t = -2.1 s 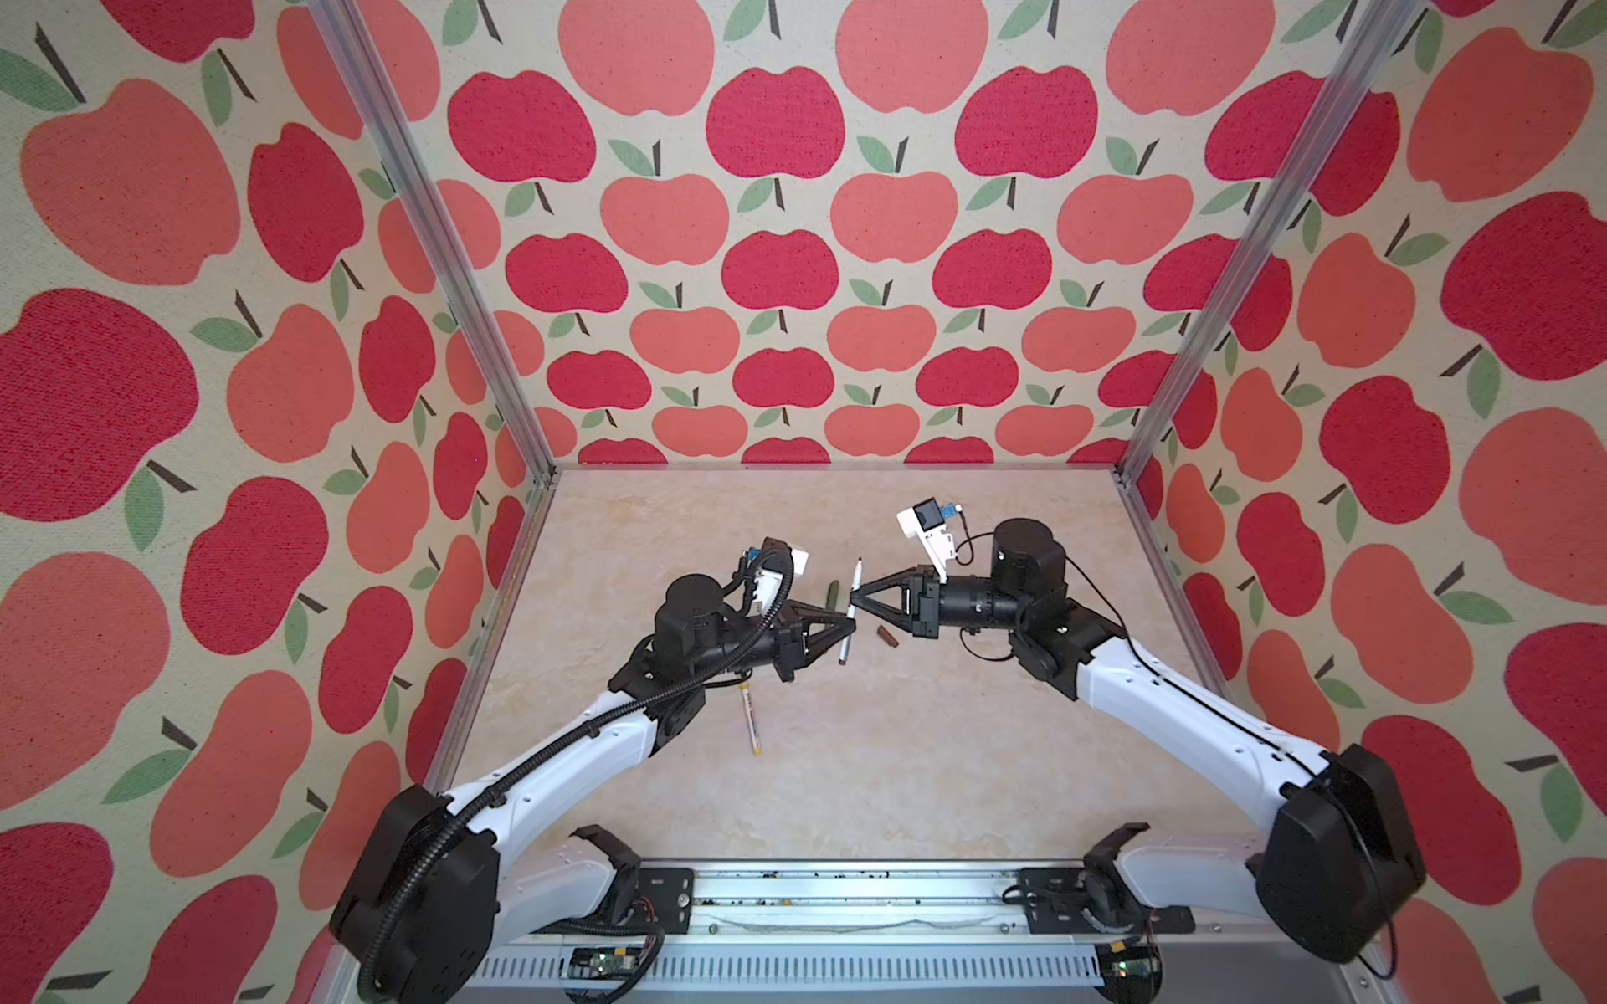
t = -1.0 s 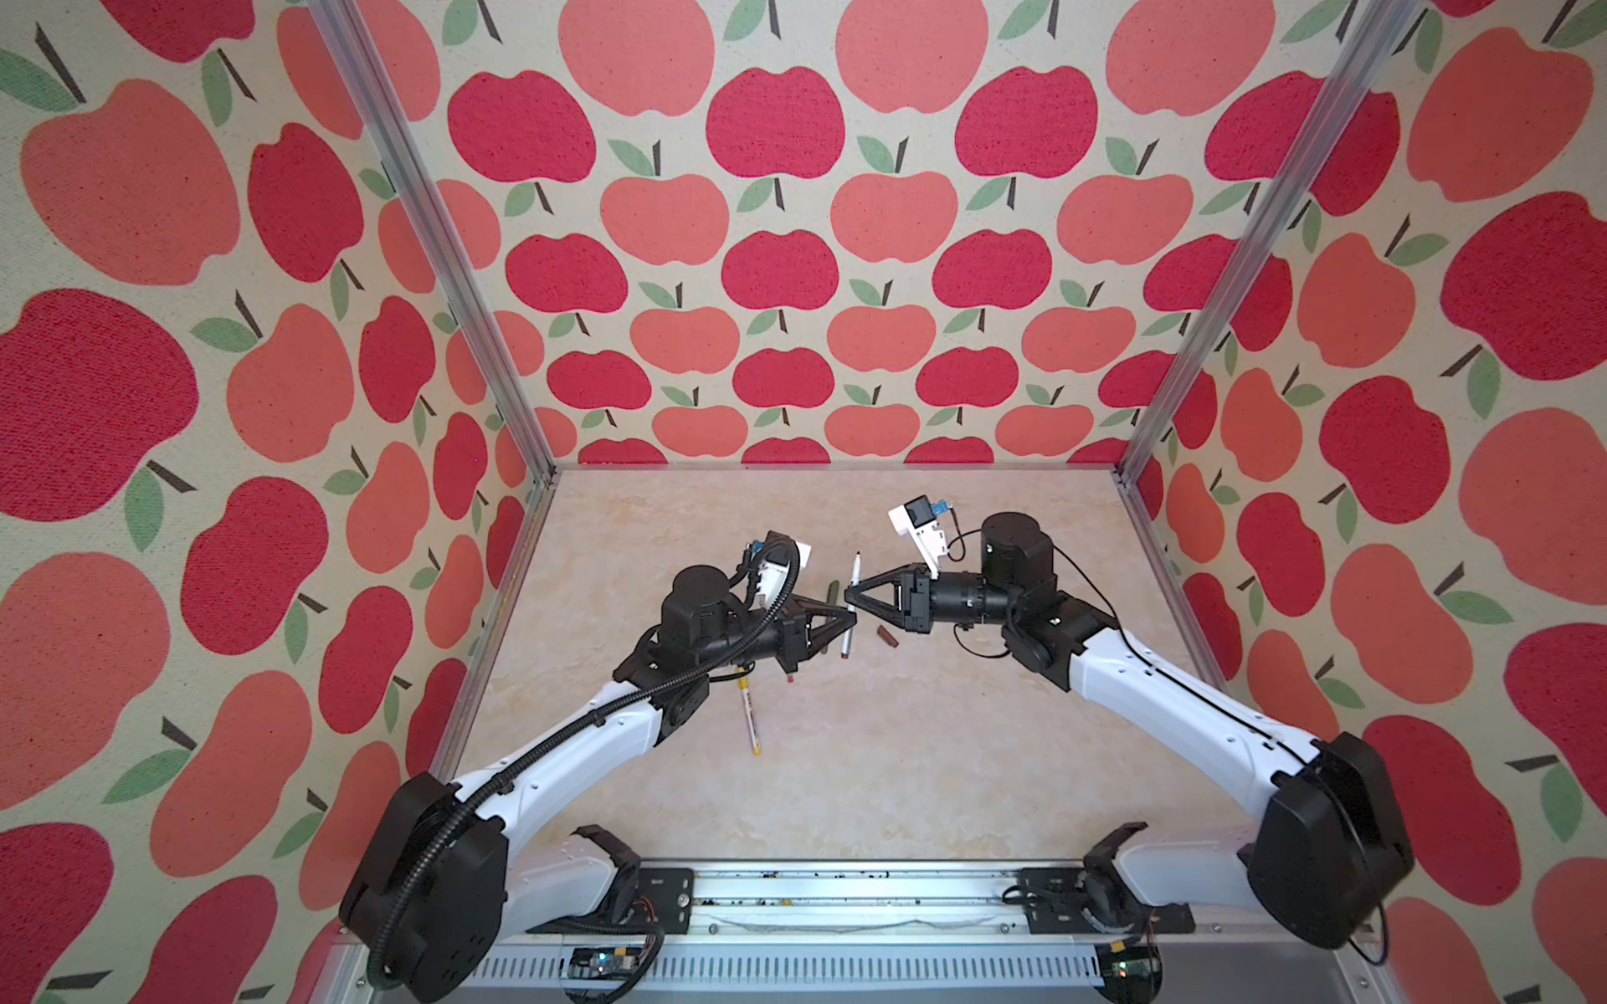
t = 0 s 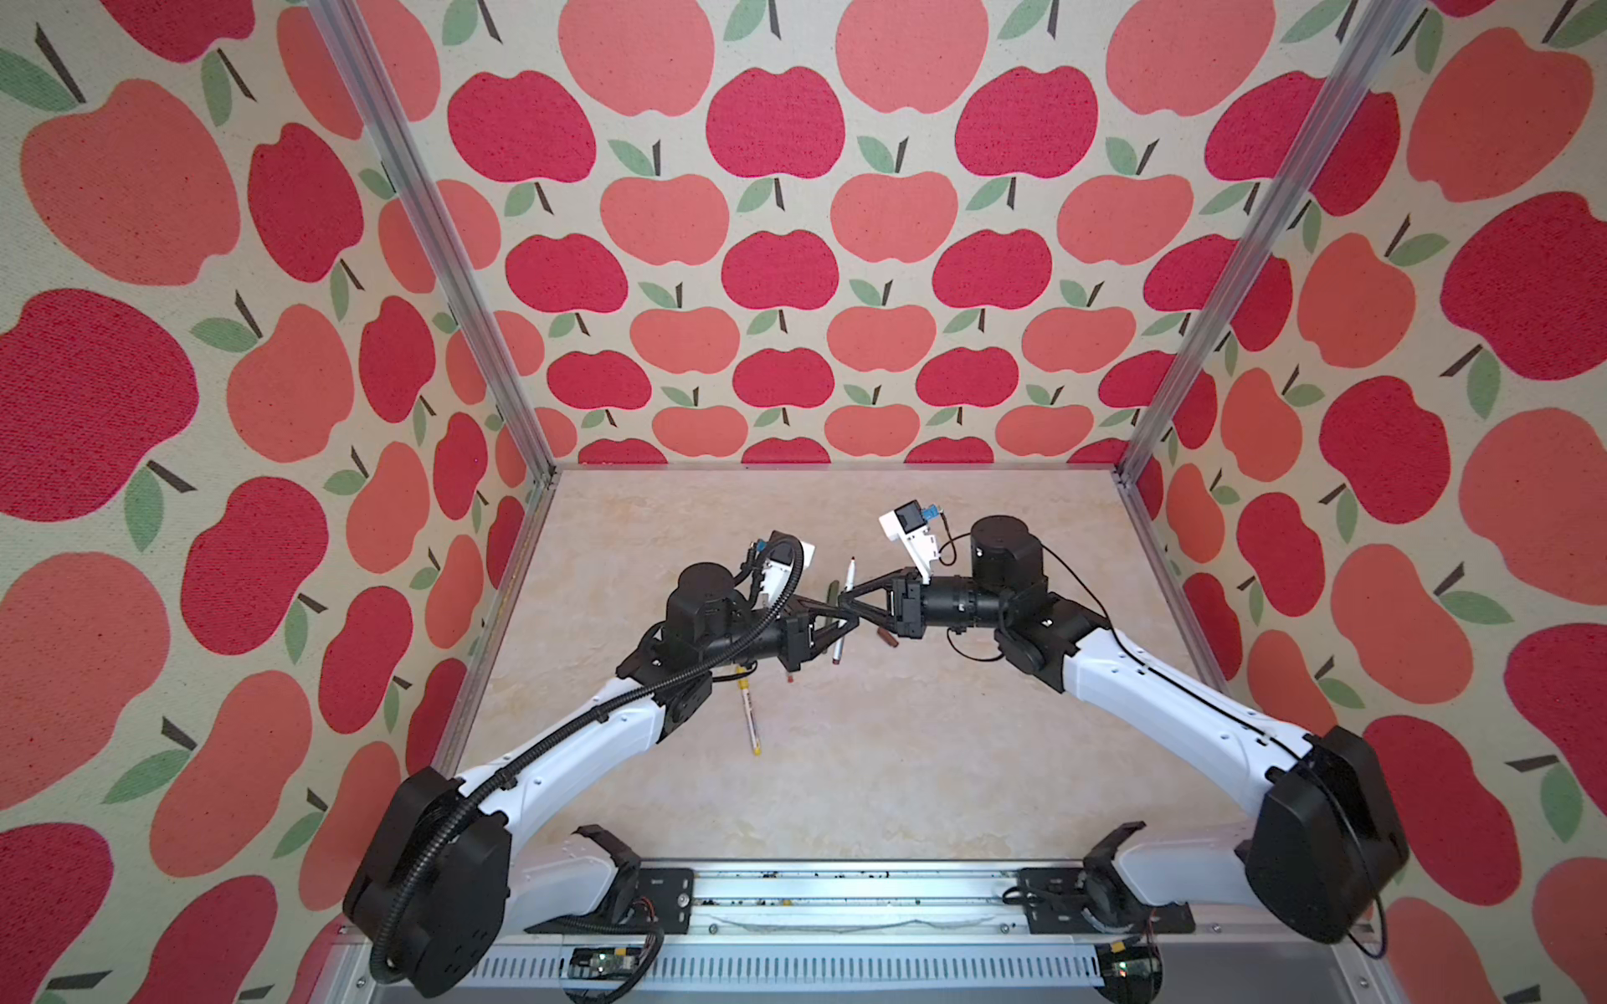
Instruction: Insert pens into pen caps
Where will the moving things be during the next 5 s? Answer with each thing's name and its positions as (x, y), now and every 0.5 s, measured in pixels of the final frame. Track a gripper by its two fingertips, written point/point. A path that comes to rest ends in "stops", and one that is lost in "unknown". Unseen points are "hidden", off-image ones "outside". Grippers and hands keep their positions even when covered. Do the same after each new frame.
white pen: (844, 610) (816, 617) (795, 635) (786, 648) (789, 646) (795, 641) (808, 644) (821, 641) (843, 641) (852, 633) (854, 626)
brown pen cap: (886, 635) (886, 635) (886, 635) (886, 635) (885, 635) (882, 635) (879, 625) (884, 583) (890, 536) (875, 538) (866, 541)
robot's left gripper: (853, 616)/(856, 619) (824, 624)/(828, 626) (801, 641)/(805, 644) (793, 656)/(797, 658) (797, 653)/(801, 655) (801, 647)/(805, 649) (816, 650)/(820, 652) (828, 647)/(832, 649) (854, 649)/(857, 650) (861, 641)/(864, 643) (863, 634)/(867, 636)
robot's right gripper: (840, 600)/(842, 598) (887, 584)/(902, 577) (902, 628)/(922, 621) (886, 631)/(906, 620) (881, 641)/(896, 632) (882, 637)/(888, 633) (880, 620)/(884, 618) (887, 579)/(890, 579) (892, 534)/(894, 535) (874, 538)/(875, 539) (865, 544)/(865, 545)

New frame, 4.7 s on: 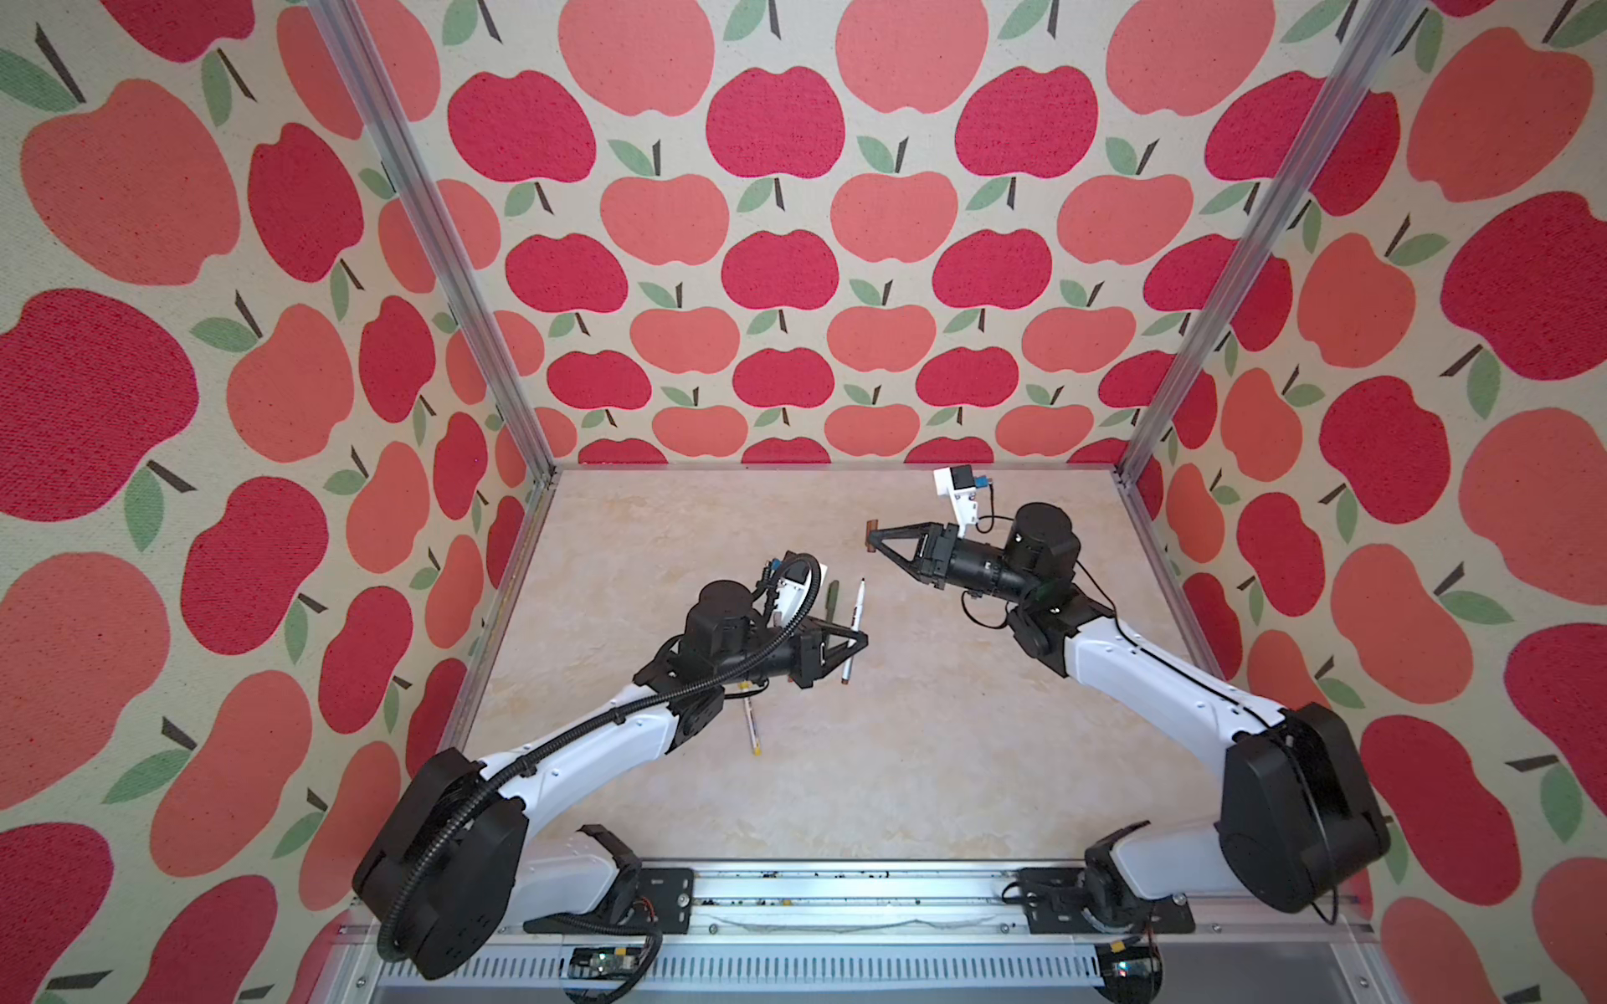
white pen: (854, 630) (854, 623) (852, 620) (851, 619) (849, 618) (848, 616) (846, 612) (846, 610) (848, 604) stops
robot's left gripper: (863, 638)/(866, 640) (863, 632)/(866, 634) (861, 629)/(865, 631) (860, 628)/(863, 630) (858, 626)/(861, 628) (856, 621)/(860, 624) (857, 616)/(860, 619) (857, 616)/(860, 619) (859, 607)/(863, 611) (860, 605)/(863, 609) (854, 591)/(857, 595)
robot's right gripper: (871, 538)/(871, 539) (862, 549)/(863, 550) (859, 554)/(860, 555) (856, 557)/(857, 559) (853, 563)/(855, 564) (850, 565)/(851, 565) (848, 563)/(849, 563) (848, 565)/(849, 564) (849, 562)/(850, 560) (849, 562)/(849, 560) (841, 589)/(842, 581)

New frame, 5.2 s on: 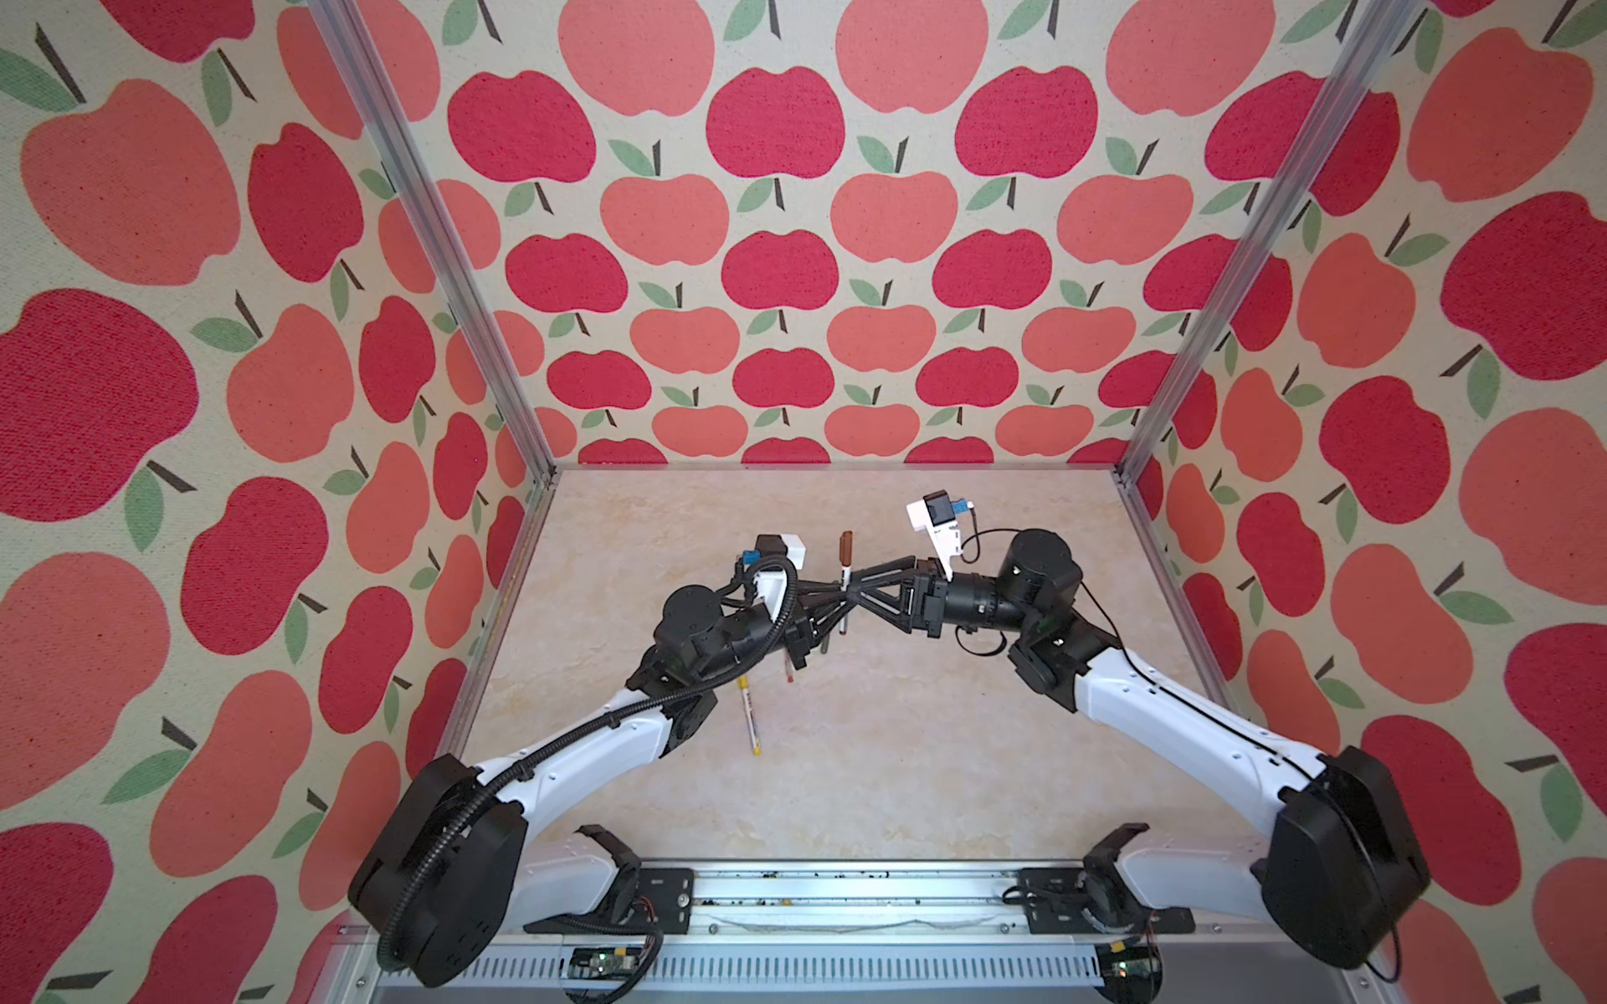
white pen: (844, 592) (839, 612) (844, 630) (846, 630) stops
brown pen cap: (846, 547) (851, 572) (864, 595) (867, 595) (877, 597) (889, 600) (889, 598) (889, 598) (890, 602) stops
robot's left gripper: (854, 589)/(857, 594) (851, 607)/(855, 613) (855, 625)/(858, 632) stops
robot's right gripper: (848, 594)/(850, 582) (870, 539)/(881, 528) (855, 548)/(859, 547) (835, 553)/(848, 546) (839, 547)/(869, 539) (838, 555)/(869, 566) (829, 569)/(861, 581) (828, 579)/(861, 592) (830, 583)/(861, 598) stops

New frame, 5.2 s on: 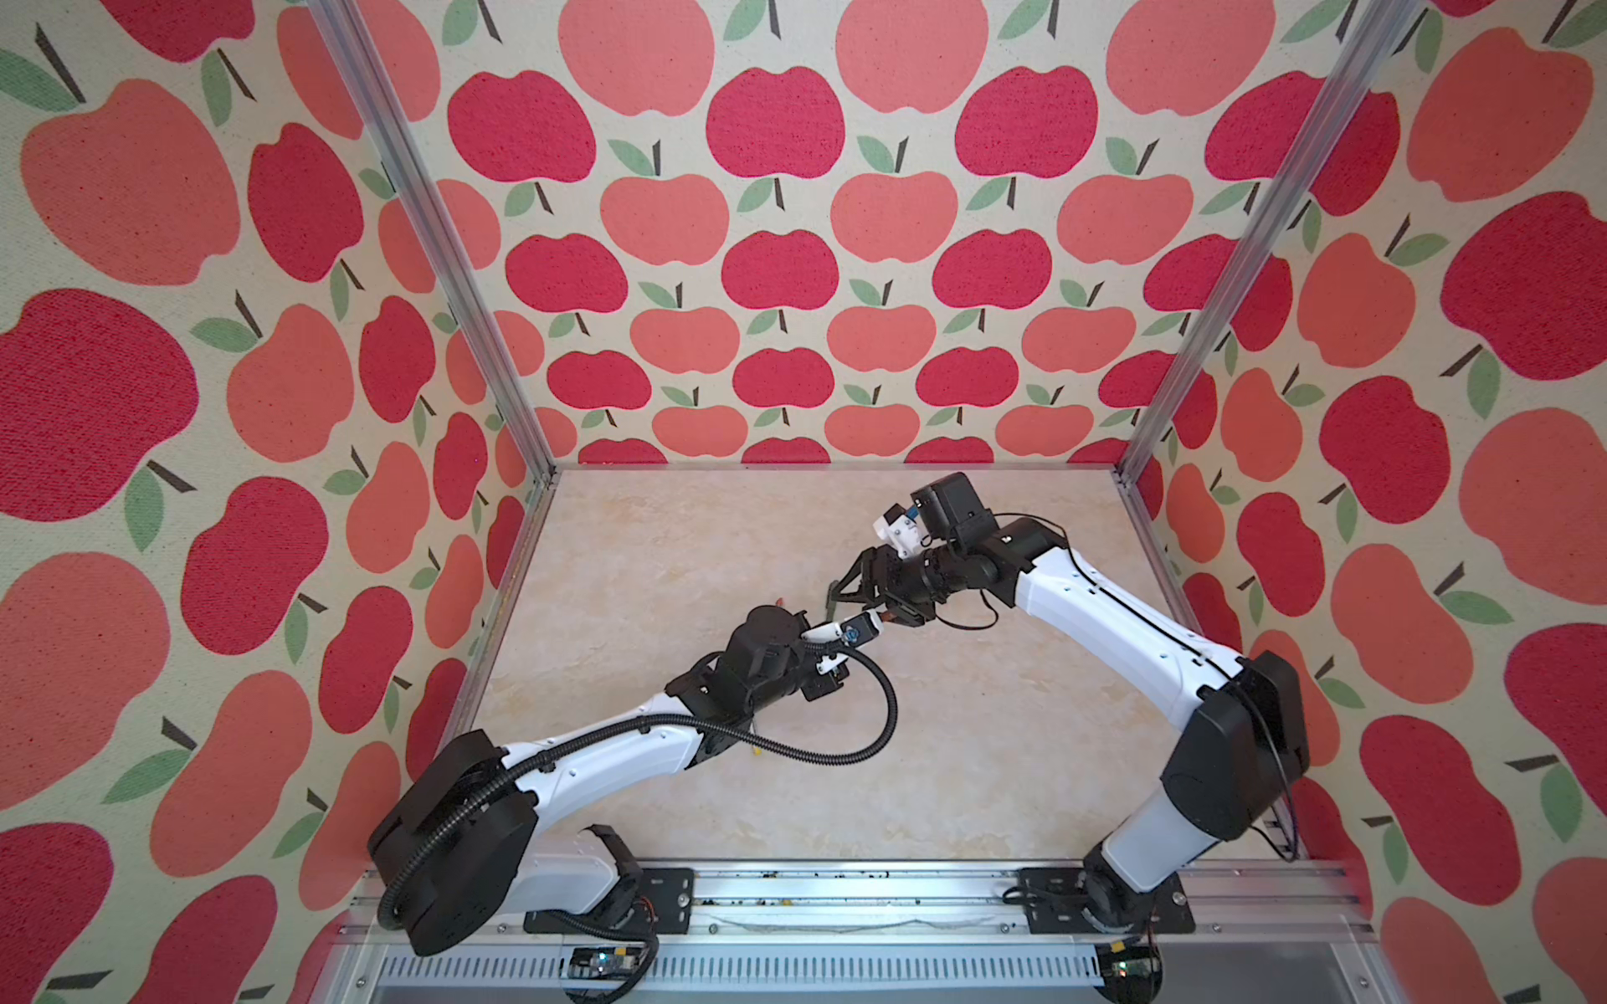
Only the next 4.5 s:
white pen: (859, 633) (861, 634) (862, 638) (863, 650) (870, 668) (881, 690) (896, 700) stops
brown pen cap: (894, 612) (895, 612) (887, 608) (875, 614) (878, 628) (891, 650) (907, 665) stops
robot's left gripper: (858, 626)/(861, 633) (858, 632)/(861, 638) (871, 640)/(875, 647) (870, 642)/(876, 646) (871, 673)/(877, 674) (871, 688)/(882, 690) (855, 669)/(890, 677) (629, 564)/(692, 553) (571, 636)/(633, 620) (582, 617)/(641, 605)
robot's right gripper: (832, 596)/(861, 612) (831, 599)/(860, 616) (917, 497)/(938, 520) (977, 549)/(1009, 561) (996, 559)/(1031, 567) (980, 574)/(1028, 584) (999, 570)/(1054, 580) (1039, 597)/(1109, 599) (1041, 609)/(1105, 611) (1042, 595)/(1103, 597)

